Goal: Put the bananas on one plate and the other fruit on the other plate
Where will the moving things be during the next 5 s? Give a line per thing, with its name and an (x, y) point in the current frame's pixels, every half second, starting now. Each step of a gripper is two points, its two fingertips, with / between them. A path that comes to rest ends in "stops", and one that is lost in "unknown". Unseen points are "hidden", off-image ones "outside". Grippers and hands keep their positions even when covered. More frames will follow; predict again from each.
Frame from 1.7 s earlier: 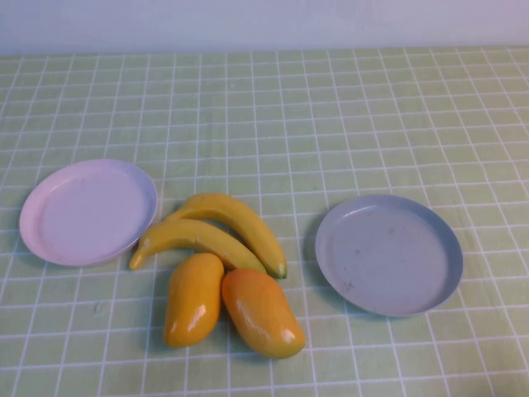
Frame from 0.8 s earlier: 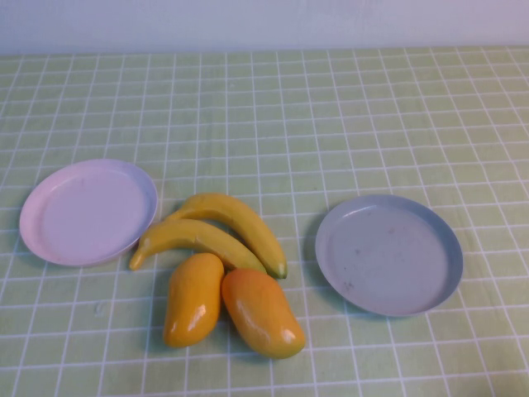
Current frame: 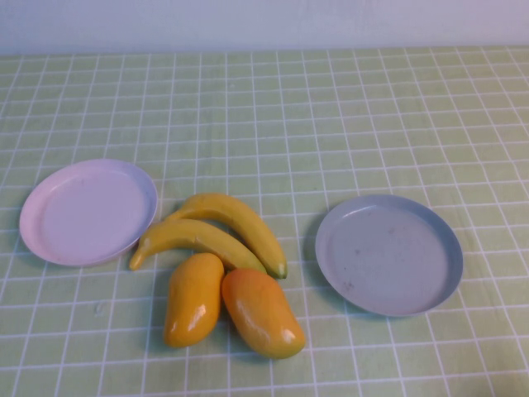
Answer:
smaller yellow-orange mango: (193, 299) (193, 299) (193, 299) (193, 299) (193, 299) (193, 299) (193, 299) (197, 297) (204, 293) (156, 264) (73, 219)
yellow banana: (198, 242) (198, 242) (198, 242) (198, 242) (198, 242) (198, 242) (198, 242) (202, 242) (209, 241) stops
robot's left gripper: outside outside outside (48, 301)/(48, 301) (159, 299)/(159, 299) (182, 300)/(212, 311) (168, 297)/(223, 319) (169, 300)/(220, 323) (182, 295)/(228, 315) (167, 293)/(209, 312) (49, 228)/(96, 239)

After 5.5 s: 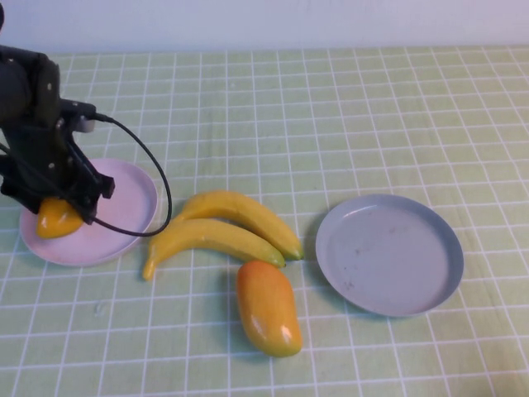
larger red-tinged mango: (268, 309) (268, 309) (268, 309) (268, 309) (268, 309) (269, 310) (267, 311) (226, 280) (147, 214) (118, 199) (121, 199)
robot's left gripper: (43, 208)/(85, 217) (35, 194)/(88, 203) (170, 171)/(223, 187) (254, 267)/(310, 294) (238, 294)/(297, 315) (243, 288)/(302, 301) (239, 309)/(294, 324) (231, 302)/(275, 320) (100, 207)/(148, 217) (93, 198)/(136, 205) (89, 183)/(140, 194)

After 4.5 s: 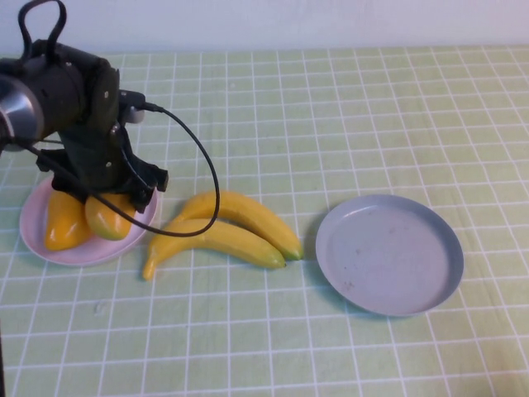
robot's left gripper: (93, 198)/(136, 205) (89, 183)/(140, 194) (98, 153)/(101, 153) (45, 146)/(45, 146) (3, 272)/(4, 272) outside outside outside outside stops

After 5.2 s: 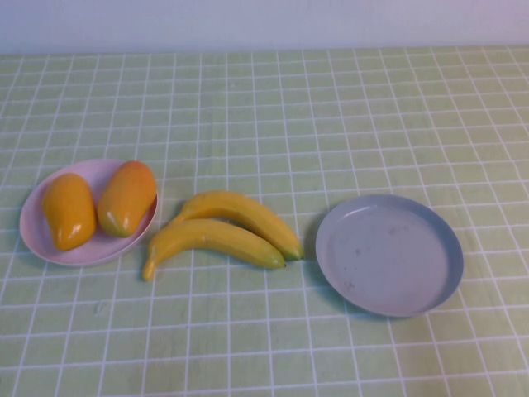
yellow banana: (212, 241) (212, 241) (212, 241) (212, 241) (213, 240) (213, 240) (255, 188) (379, 217) (411, 247) stops
robot's right gripper: outside outside (408, 254)/(408, 254) (254, 247)/(263, 222) (229, 244)/(237, 215) (231, 247)/(237, 227) (246, 194)/(266, 178) (406, 249)/(433, 244) (418, 264)/(445, 259) (395, 233)/(435, 221) (268, 211)/(289, 182)

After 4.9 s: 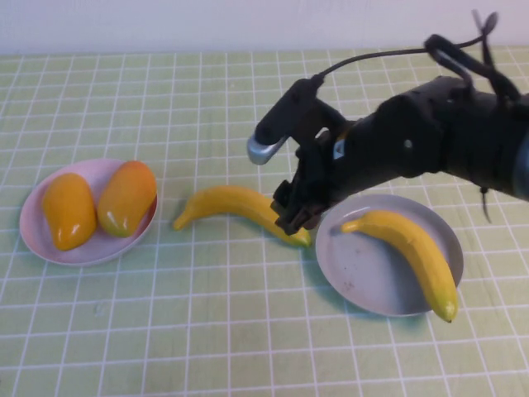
yellow banana: (244, 209) (240, 206) (242, 186) (293, 199) (372, 245) (381, 258) (381, 263) (381, 267) stops
robot's right gripper: (282, 205)/(305, 176) (251, 227)/(269, 200) (254, 230)/(267, 212) (306, 204)/(330, 194) (388, 269)/(413, 261) (387, 281)/(422, 270) (411, 264)/(418, 263) (500, 317)/(500, 317) outside outside outside

